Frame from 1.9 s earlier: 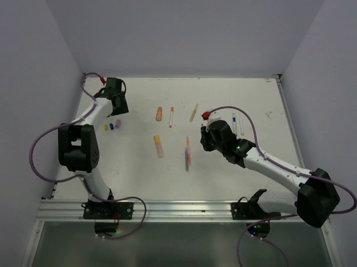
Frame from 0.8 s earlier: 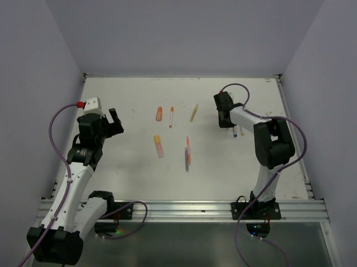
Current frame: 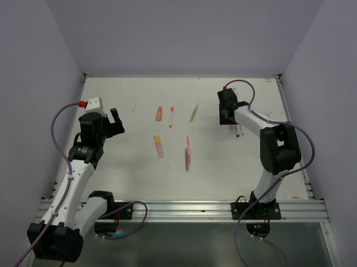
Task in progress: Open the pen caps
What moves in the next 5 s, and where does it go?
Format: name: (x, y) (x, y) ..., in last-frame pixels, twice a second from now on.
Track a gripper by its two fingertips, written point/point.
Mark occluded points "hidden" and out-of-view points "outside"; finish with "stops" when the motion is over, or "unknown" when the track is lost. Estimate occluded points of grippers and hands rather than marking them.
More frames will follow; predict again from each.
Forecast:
thin orange pen: (189, 150) (189, 150) (189, 150) (190, 150) (192, 150) (183, 143) (176, 143) (174, 144) (175, 143) (175, 141) (175, 134)
clear pinkish pen cap: (188, 139) (188, 139) hidden hidden hidden (174, 129) (171, 132) (169, 132) (171, 131) (170, 129) (169, 121)
robot's left gripper: (100, 126)/(120, 121) (101, 127)/(121, 122) (102, 127)/(122, 122) (102, 127)/(122, 122) (106, 125)/(126, 122) (143, 126)/(157, 124) (165, 127)/(174, 125) (170, 125)/(173, 125) (173, 126)/(173, 125) (172, 122)/(172, 122) (170, 114)/(170, 114)
robot's right gripper: (226, 122)/(234, 122) (197, 131)/(204, 130) (188, 148)/(192, 147) (188, 151)/(191, 150) (191, 149)/(192, 149) (182, 141)/(183, 141) (173, 143)/(174, 142) (172, 143)/(173, 142) (168, 144)/(175, 140) (169, 141)/(171, 140) (169, 137)/(170, 136)

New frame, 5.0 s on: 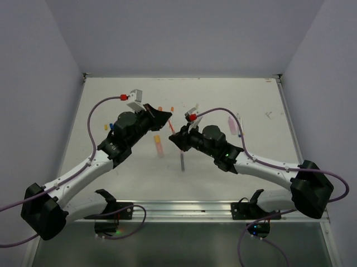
thin orange pen: (175, 133) (184, 147) (191, 148) (199, 146) (202, 145) (206, 142) (216, 131) (226, 122) (227, 125) stops
clear pinkish pen cap: (169, 120) hidden hidden hidden hidden (123, 127) stops
robot's left gripper: (168, 111)/(169, 111) (131, 73)/(131, 73) (134, 109)/(134, 109) (126, 121)/(127, 121) (121, 124)/(125, 124) (121, 122)/(127, 122) (103, 98)/(116, 95) (87, 121)/(109, 115) (86, 123)/(109, 117) stops
robot's right gripper: (170, 137)/(171, 137) (181, 155)/(182, 154) (192, 151)/(193, 150) (196, 147)/(198, 146) (198, 146)/(199, 145) (201, 144)/(202, 144) (217, 128)/(218, 128) (225, 124)/(226, 124) (225, 125)/(228, 124) (218, 120)/(232, 120) (181, 141)/(197, 137)

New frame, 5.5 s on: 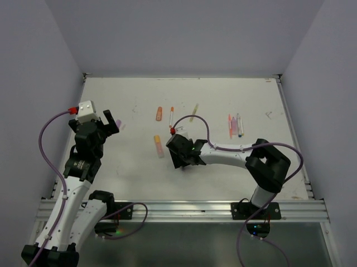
thin grey-purple pen: (182, 160) (184, 159) (175, 148) (172, 149) (170, 150) (170, 148) (169, 144) (169, 141) (179, 158) (184, 154) (190, 151)
clear purple pen cap: hidden hidden (171, 140) (168, 141) (167, 142) (166, 139) (166, 135) (164, 131) hidden hidden (129, 126)
robot's left gripper: (90, 124)/(111, 118) (100, 122)/(121, 118) (137, 131)/(151, 127) (159, 135)/(170, 133) (165, 136)/(169, 135) (167, 134)/(169, 134) (167, 131)/(168, 131) (163, 122)/(165, 121) (122, 88)/(123, 86) (128, 100)/(130, 99) (129, 121)/(131, 121)
robot's right gripper: (177, 162)/(188, 158) (183, 162)/(184, 161) (177, 154)/(178, 153) (170, 151)/(171, 151) (169, 150)/(170, 150) (166, 152)/(171, 149) (164, 147)/(165, 146) (164, 141)/(165, 140) (178, 163)/(179, 162) (184, 159)/(185, 158) (189, 155)/(190, 155)

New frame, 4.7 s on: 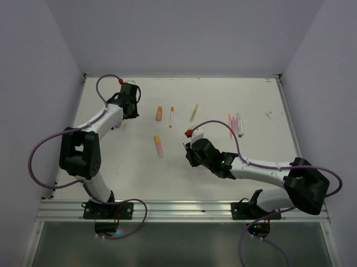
thin grey-purple pen: (188, 152) (191, 150) (192, 149) hidden (222, 126) (225, 125) stops
robot's left gripper: (130, 115)/(132, 115) (129, 127)/(131, 127) (126, 128)/(130, 128) (123, 113)/(133, 114) (95, 112)/(117, 108) (82, 123)/(105, 116) (84, 122)/(107, 115) (87, 123)/(110, 116) (89, 123)/(111, 117) (94, 122)/(115, 117) (130, 127)/(146, 125)
robot's right gripper: (187, 156)/(188, 155) (190, 154)/(192, 153) (192, 152)/(194, 152) (209, 139)/(210, 139) (222, 129)/(223, 129) (225, 127)/(228, 127) (219, 124)/(230, 124) (173, 135)/(188, 130) (157, 155)/(170, 147) (161, 152)/(164, 150) (166, 150)/(170, 148)

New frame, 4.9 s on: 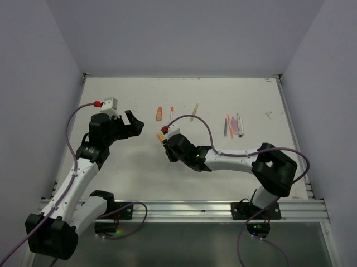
peach highlighter: (165, 143) (165, 144) (165, 144) (165, 142) (168, 135) (172, 136) (172, 136) (174, 144) (180, 165) (190, 149) (196, 147)
yellow-orange highlighter cap: (161, 137) (161, 137) (161, 137) (162, 134) (166, 127) (170, 128) (171, 129) (169, 118) (162, 94) hidden (133, 129)
robot's left gripper: (126, 126)/(143, 124) (153, 132)/(165, 129) (157, 133)/(165, 130) (161, 131)/(164, 130) (167, 123)/(169, 124) (173, 129)/(175, 131) (174, 129)/(175, 131) (176, 124)/(177, 127) (162, 89)/(164, 92) (142, 92)/(145, 92) (133, 127)/(136, 127)
robot's right gripper: (167, 151)/(170, 149) (166, 150)/(169, 148) (165, 150)/(168, 147) (166, 149)/(169, 147) (166, 146)/(176, 136) (169, 149)/(175, 139) (169, 148)/(170, 146) (168, 146)/(169, 144) (176, 175)/(176, 173) (186, 155)/(188, 154) (194, 154)/(196, 153)

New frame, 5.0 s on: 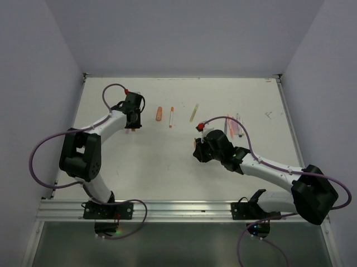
peach highlighter: (197, 147) (198, 146) hidden hidden hidden (222, 124) (223, 125) stops
robot's left gripper: (132, 126)/(136, 126) (132, 130)/(135, 130) (130, 128)/(138, 129) (109, 98)/(131, 96) (88, 120)/(111, 114) (90, 122)/(113, 117) (91, 123)/(113, 117) (91, 123)/(114, 118) (92, 122)/(114, 117) (93, 121)/(115, 116) (116, 121)/(136, 119)
robot's right gripper: (194, 154)/(196, 153) (195, 153)/(197, 152) (198, 150)/(200, 149) (211, 136)/(213, 135) (220, 128)/(222, 128) (220, 127)/(225, 127) (213, 117)/(229, 117) (194, 112)/(207, 112) (191, 113)/(199, 114) (194, 115)/(196, 116) (197, 133)/(198, 133)

